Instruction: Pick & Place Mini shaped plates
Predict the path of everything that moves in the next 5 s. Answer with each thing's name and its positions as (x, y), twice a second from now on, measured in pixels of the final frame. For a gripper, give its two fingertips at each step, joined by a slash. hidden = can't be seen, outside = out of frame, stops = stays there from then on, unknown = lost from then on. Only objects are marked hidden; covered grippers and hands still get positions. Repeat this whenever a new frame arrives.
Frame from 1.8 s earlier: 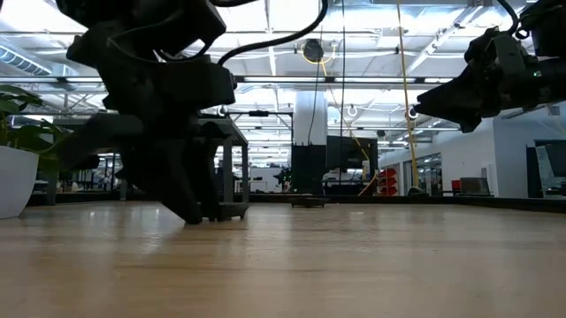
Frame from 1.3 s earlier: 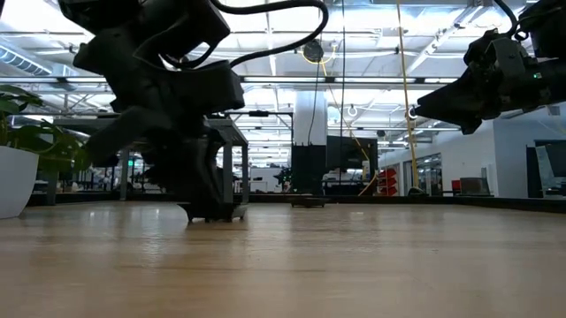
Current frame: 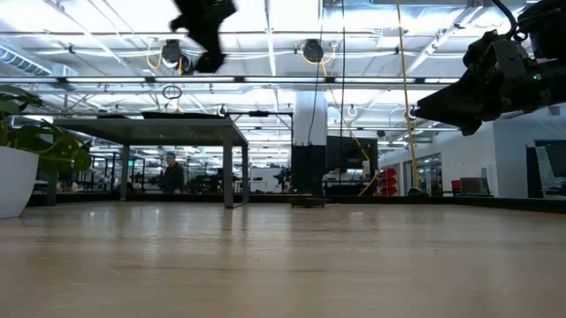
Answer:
small dark footed plate: (209, 62) (137, 74) (114, 95) (121, 105) (119, 108) (113, 113) stops
robot's left gripper: (227, 60)/(227, 60) (148, 74)/(149, 74) (128, 103)/(128, 103) (136, 108)/(137, 109) (133, 111)/(134, 112) (129, 117)/(130, 118) (131, 112)/(134, 114) (157, 89)/(166, 94) (237, 78)/(243, 82) (265, 80)/(274, 80) (294, 31)/(308, 19)

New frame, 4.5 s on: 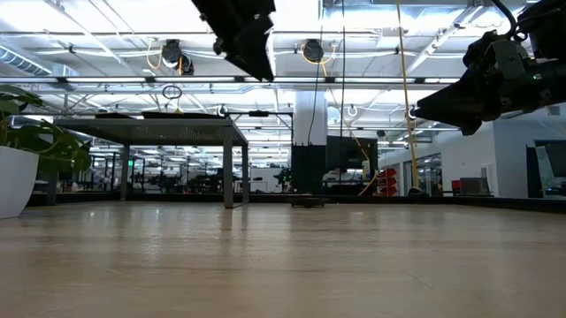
dark angular deep dish: hidden hidden hidden hidden hidden hidden hidden hidden (500, 97) (363, 114) (249, 154)
robot's left gripper: (265, 80)/(274, 80) (294, 31)/(308, 19) outside outside outside outside outside outside outside outside outside
robot's right gripper: (423, 100)/(420, 108) (423, 100)/(420, 108) (423, 51)/(419, 67) (426, 37)/(420, 55) (455, 77)/(451, 90) outside outside outside outside (348, 98)/(348, 98) (267, 164)/(267, 164)

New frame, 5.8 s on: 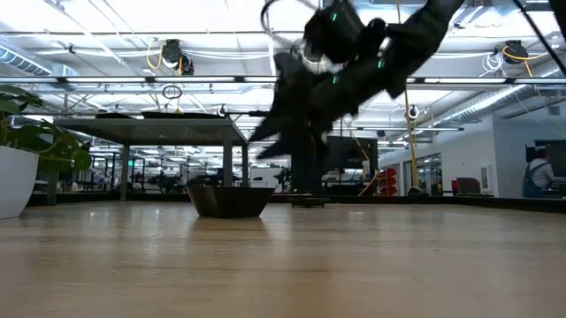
dark angular deep dish: (230, 201) (230, 201) (230, 201) (230, 201) (230, 201) (230, 201) (230, 201) (230, 201) (230, 201) (239, 189) (264, 122)
robot's left gripper: outside outside outside outside (241, 30)/(242, 14) (205, 77)/(182, 69) (214, 126)/(194, 127) (212, 172)/(188, 184) (223, 199)/(193, 216) (210, 209)/(208, 210) (259, 128)/(259, 128)
robot's right gripper: (258, 132)/(265, 145) (340, 13)/(339, 30) (408, 23)/(406, 39) (415, 43)/(412, 56) (419, 80)/(416, 91) (421, 88)/(419, 99) stops

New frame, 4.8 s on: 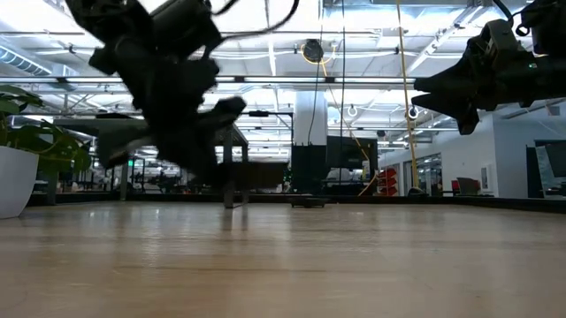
dark angular deep dish: (250, 176) (279, 61) (220, 74) (177, 90) (166, 104) (168, 110) (166, 114) stops
robot's left gripper: (222, 189)/(221, 190) (283, 74)/(283, 74) (230, 58)/(230, 58) (178, 90)/(178, 91) (162, 110)/(162, 110) (165, 113)/(165, 113) (170, 109)/(167, 112) (194, 74)/(197, 76) (215, 58)/(221, 55) (246, 16)/(256, 3) outside
robot's right gripper: (421, 91)/(419, 101) (421, 91)/(419, 102) (421, 91)/(419, 102) (421, 91)/(419, 102) (421, 91)/(419, 102) (421, 91)/(419, 102) (421, 91)/(419, 102) (421, 91)/(419, 102) (421, 91)/(419, 102) (421, 89)/(418, 100) (419, 63)/(417, 77)

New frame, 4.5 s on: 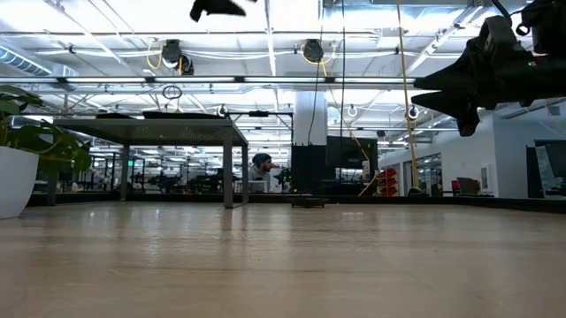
small brown footed plate: (308, 202) (308, 202) (308, 202) (308, 202) (308, 202) (305, 199) (304, 202) (303, 202) (301, 202) (284, 192) (278, 193)
robot's left gripper: (246, 16)/(256, 3) outside outside outside outside stops
robot's right gripper: (421, 89)/(418, 100) (419, 63)/(417, 77) (395, 60)/(397, 70) (345, 102)/(354, 109) (300, 137)/(307, 139) (299, 186)/(308, 186) (292, 176)/(299, 175) (298, 186)/(305, 182) (304, 194)/(307, 191) (295, 167)/(295, 167) (296, 165)/(296, 165)

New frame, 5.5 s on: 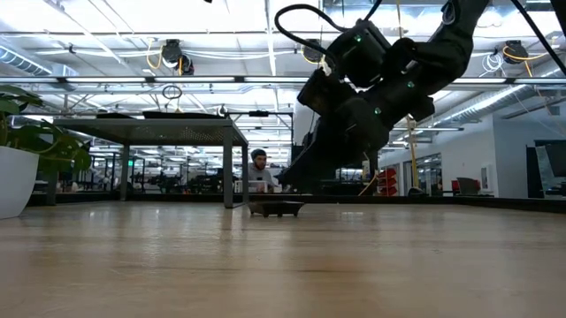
small brown footed plate: (276, 208) (276, 208) (276, 208) (276, 208) (276, 208) (278, 203) (280, 196) (275, 119) (225, 69) (160, 75) (126, 87)
robot's left gripper: outside outside (272, 3)/outside (276, 105)/(258, 106) (272, 186)/(248, 196) (271, 204)/(246, 216) (261, 208)/(259, 209) (282, 115)/(282, 115) (234, 58)/(234, 58) (168, 74)/(168, 75) (133, 84)/(133, 84)
robot's right gripper: (292, 167)/(290, 168) (302, 90)/(299, 96) (369, 32)/(368, 37) (407, 42)/(407, 48) (416, 71)/(416, 78) (418, 79)/(418, 87) (419, 81)/(418, 90) (418, 88)/(418, 96) stops

